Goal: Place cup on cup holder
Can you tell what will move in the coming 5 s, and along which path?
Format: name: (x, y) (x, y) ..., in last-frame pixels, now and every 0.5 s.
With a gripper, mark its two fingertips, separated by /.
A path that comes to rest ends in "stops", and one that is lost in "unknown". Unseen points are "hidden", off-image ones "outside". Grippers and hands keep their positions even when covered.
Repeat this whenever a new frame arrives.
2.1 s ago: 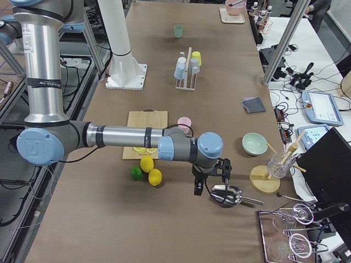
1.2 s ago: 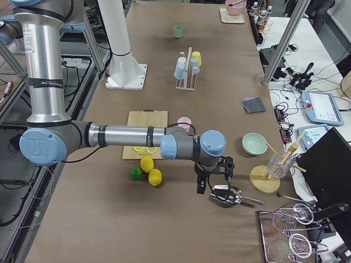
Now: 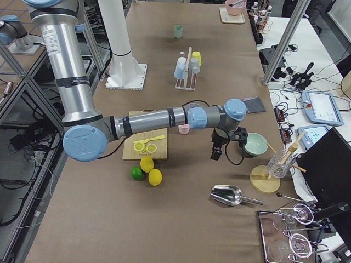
robot's left gripper: outside/(197, 2) outside/(198, 1) outside/(202, 0) outside (209, 0)/(208, 6) outside/(211, 6) (216, 0)/(216, 7) (216, 0)/(216, 9) (214, 5)/(212, 14) (209, 13)/(207, 22) (203, 17)/(200, 25)
robot's right gripper: (213, 142)/(212, 158) (213, 131)/(212, 145) (208, 128)/(207, 141) (208, 124)/(208, 137) (208, 123)/(209, 135) (201, 121)/(201, 133) (194, 121)/(195, 132) (191, 122)/(192, 134) (189, 121)/(190, 133) (188, 123)/(189, 134) (187, 123)/(187, 134)

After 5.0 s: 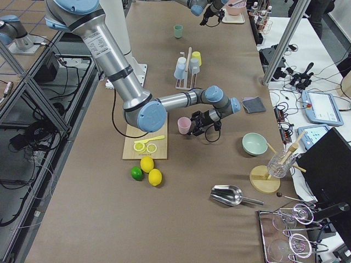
pink cup: (184, 125) (184, 125) (184, 125) (187, 123) (191, 121) (196, 117) (204, 110) (212, 102) (214, 99) (214, 96) (214, 93)
robot's left gripper: (203, 17)/(200, 25) (198, 21)/(193, 29) (193, 24)/(188, 32) (190, 26)/(184, 33) (189, 26)/(182, 33) (186, 28)/(179, 34) (185, 28)/(178, 34) (184, 29)/(177, 35) (182, 29)/(175, 35) stops
robot's right gripper: (187, 123)/(187, 134) (186, 123)/(186, 134) (185, 124)/(185, 133) (185, 123)/(185, 132) (189, 121)/(190, 129) (199, 117)/(200, 126) (209, 112)/(210, 123) (217, 102)/(219, 113) (219, 93)/(221, 104) (220, 90)/(223, 102) (218, 86)/(221, 98)

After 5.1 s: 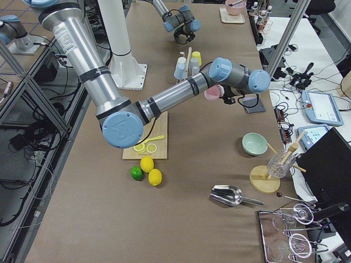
pink cup: (214, 92) (214, 87) (214, 82) (213, 77) (211, 69) (209, 62) (209, 59) (209, 57) (209, 54) (208, 52) (203, 51)
green cup: (178, 31) (182, 28) (185, 24) (189, 21) (199, 17) (209, 14) (218, 14) (226, 14) (231, 14) (229, 15) (221, 17)
robot's left gripper: (180, 30)/(174, 35) (179, 30)/(174, 35) (184, 26)/(180, 31) (190, 22)/(186, 27) (202, 14)/(199, 20) (212, 15)/(210, 21) (219, 17)/(219, 22) (228, 14)/(228, 18) (233, 12)/(234, 14) (232, 13)/(233, 14) (227, 13)/(227, 13)
robot's right gripper: (217, 85)/(220, 97) (217, 82)/(220, 93) (217, 75)/(221, 85) (216, 68)/(220, 77) (213, 60)/(217, 69) (211, 53)/(215, 61) (206, 50)/(211, 56) (208, 49)/(213, 53) (211, 52)/(216, 54) (209, 47)/(215, 49) (202, 45)/(208, 46)

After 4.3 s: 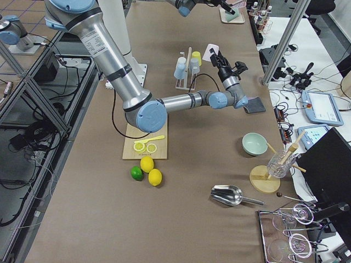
pink cup: (211, 53) (205, 52) (200, 50) (198, 50) (199, 51) (199, 52) (199, 52) (198, 52) stops
green cup: (231, 15) (224, 16) (217, 18) (209, 21) (199, 27) (194, 31) (189, 36) (189, 40) (188, 43) (186, 44) (185, 45)
robot's left gripper: (233, 13)/(234, 15) (230, 13)/(230, 14) (220, 16)/(220, 16) (212, 18)/(211, 18) (202, 25)/(200, 25) (194, 30)/(193, 30) (191, 34)/(190, 35) (191, 38)/(190, 39) (191, 40)/(190, 41) (189, 40)/(188, 42) (186, 43)/(185, 44)
robot's right gripper: (211, 49)/(217, 51) (205, 45)/(211, 47) (199, 45)/(204, 46) (198, 48)/(203, 49) (198, 48)/(205, 49) (199, 49)/(205, 49) (198, 49)/(204, 49) (196, 50)/(203, 49) stops

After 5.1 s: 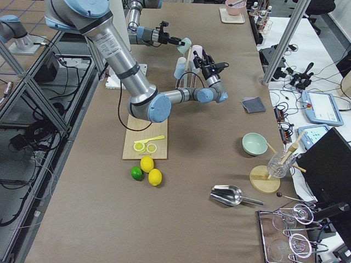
green cup: (184, 45) (183, 49) (182, 53) (181, 56) stops
robot's left gripper: (186, 43)/(185, 45) (186, 45)/(185, 46) (186, 46)/(185, 47) (186, 43)/(185, 45) (192, 35)/(191, 37) (203, 31)/(202, 33) (213, 26)/(211, 29) (216, 24)/(215, 28) (217, 25)/(216, 30) (216, 27)/(216, 31) (213, 29)/(214, 33)
robot's right gripper: (194, 51)/(201, 50) (194, 51)/(201, 50) (194, 51)/(201, 50) (193, 52)/(200, 51) (191, 55)/(198, 53) (188, 58)/(196, 56) (189, 57)/(197, 55) (194, 53)/(202, 51) (195, 51)/(203, 49) (194, 52)/(202, 49) (192, 52)/(200, 49)

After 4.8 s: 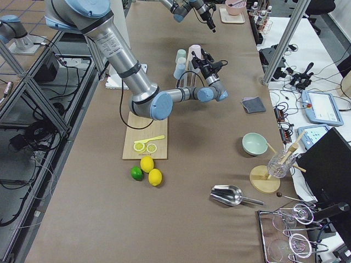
pink cup: (195, 53) (195, 56) (195, 60) (195, 69) (195, 73) stops
robot's left gripper: (214, 28)/(214, 33) (213, 27)/(213, 31) (213, 20)/(212, 25) (211, 15)/(209, 20) (209, 12)/(207, 17) (208, 9)/(206, 15) (204, 5)/(202, 10) (198, 3)/(196, 8) (193, 2)/(192, 7) (191, 2)/(190, 7) outside/(189, 5)
robot's right gripper: (192, 52)/(200, 49) (192, 51)/(199, 49) (192, 52)/(199, 50) (191, 53)/(202, 50) (193, 53)/(204, 50) (202, 59)/(213, 58) (205, 66)/(213, 69) (200, 75)/(207, 82) (181, 83)/(188, 92) (171, 85)/(176, 99) (173, 98)/(178, 113)

